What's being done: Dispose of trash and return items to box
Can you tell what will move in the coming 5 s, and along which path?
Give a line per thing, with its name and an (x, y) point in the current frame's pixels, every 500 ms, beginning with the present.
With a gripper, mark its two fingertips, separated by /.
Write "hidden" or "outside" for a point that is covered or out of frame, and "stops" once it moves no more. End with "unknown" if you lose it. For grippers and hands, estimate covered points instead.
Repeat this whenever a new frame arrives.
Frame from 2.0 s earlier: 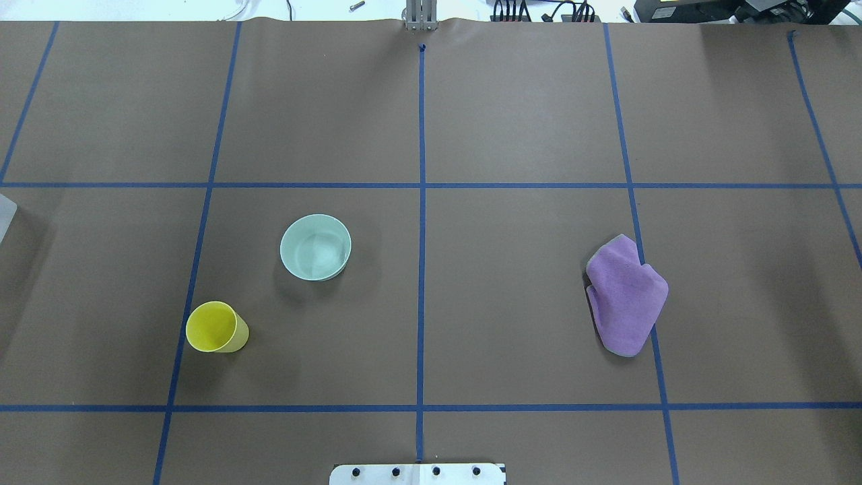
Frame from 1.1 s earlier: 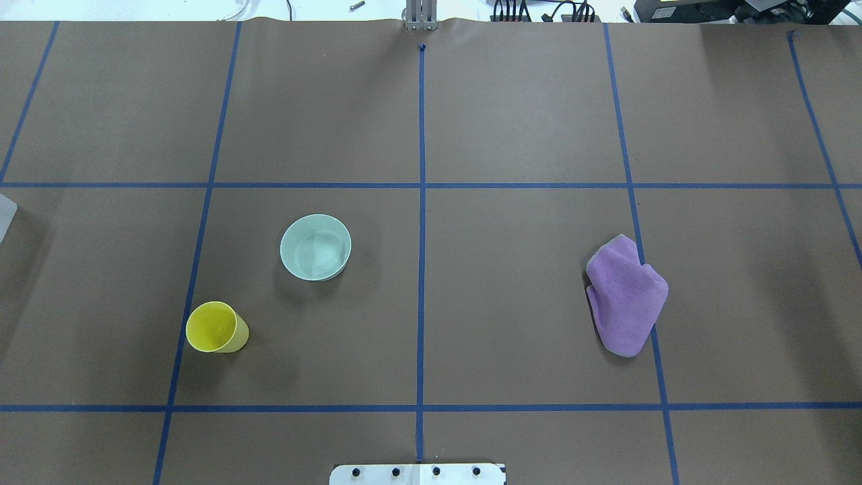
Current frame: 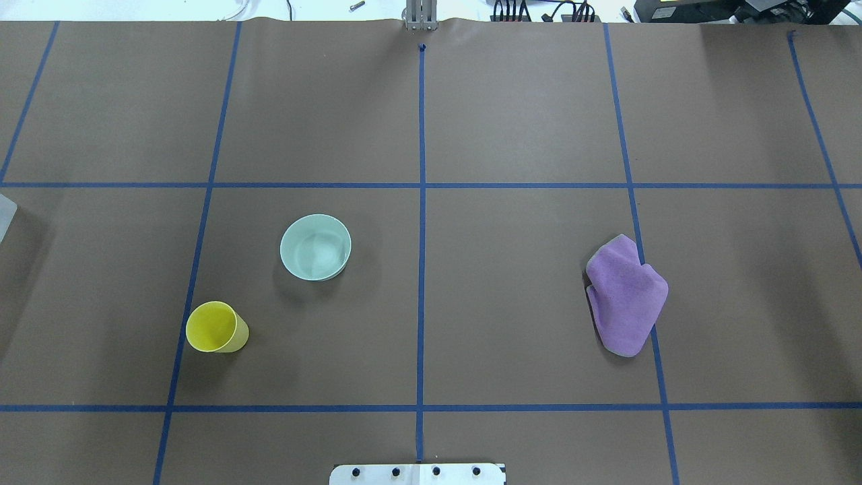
yellow cup: (217, 327) (217, 327) (217, 327) (217, 327) (217, 327) (217, 327) (214, 313) (181, 272) (86, 221) hidden hidden
robot's left gripper: outside outside/(12, 188) (47, 231)/(100, 231) (124, 294)/(177, 294) (158, 321)/(209, 322) (175, 324)/(216, 323) (193, 318)/(194, 318) (141, 262)/(142, 262) (41, 211)/(43, 211) outside outside
robot's right gripper: outside outside outside (801, 244)/(857, 249) (797, 245)/(853, 250) (793, 249)/(848, 253) (743, 257)/(798, 261) (679, 270)/(733, 273) (630, 282)/(683, 289) (623, 292)/(667, 298) (654, 279)/(658, 280)

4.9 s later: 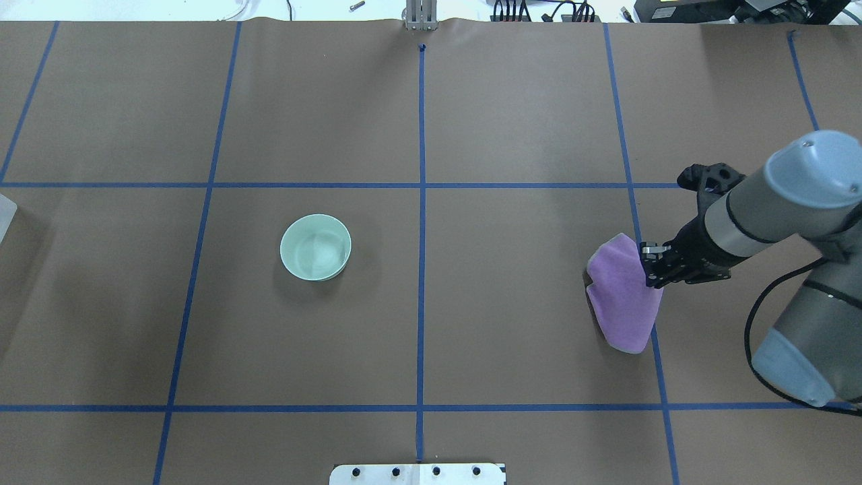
purple cloth: (624, 292) (718, 250) (857, 210) hidden hidden hidden hidden hidden hidden hidden hidden
robot's left gripper: outside outside outside outside outside outside outside/(15, 127) (139, 217)/(198, 209) (231, 255)/(283, 244) (255, 257)/(301, 246) (280, 259)/(298, 254)
robot's right gripper: (643, 287)/(655, 289) (754, 229)/(755, 229) outside outside outside outside outside outside outside outside outside

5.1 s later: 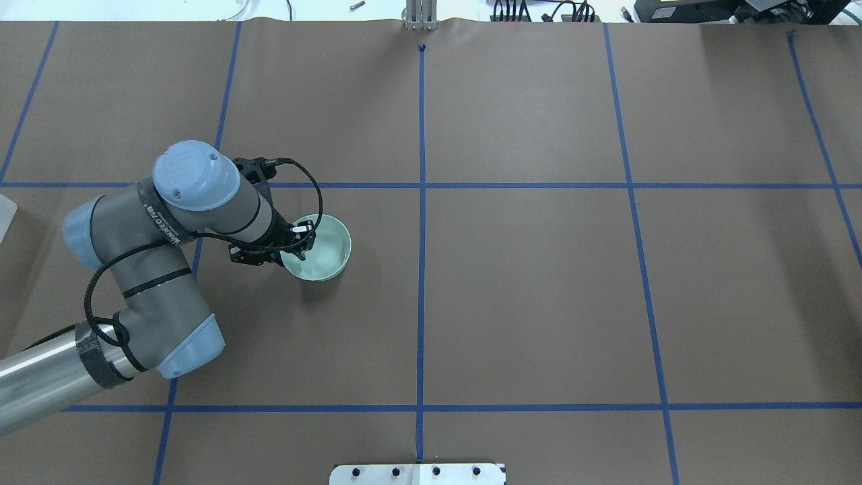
mint green bowl: (315, 248) (288, 213) (145, 171) (4, 163) hidden hidden hidden hidden hidden hidden hidden
robot's left gripper: (282, 258)/(296, 254) (258, 219)/(259, 219) (93, 168)/(94, 168) outside outside outside outside outside outside outside outside
robot's right gripper: outside outside (854, 196)/outside (786, 202)/(844, 209) (767, 204)/(825, 211) (768, 206)/(826, 214) (768, 206)/(827, 214) (769, 206)/(827, 214) (770, 206)/(828, 213) (817, 211)/outside outside

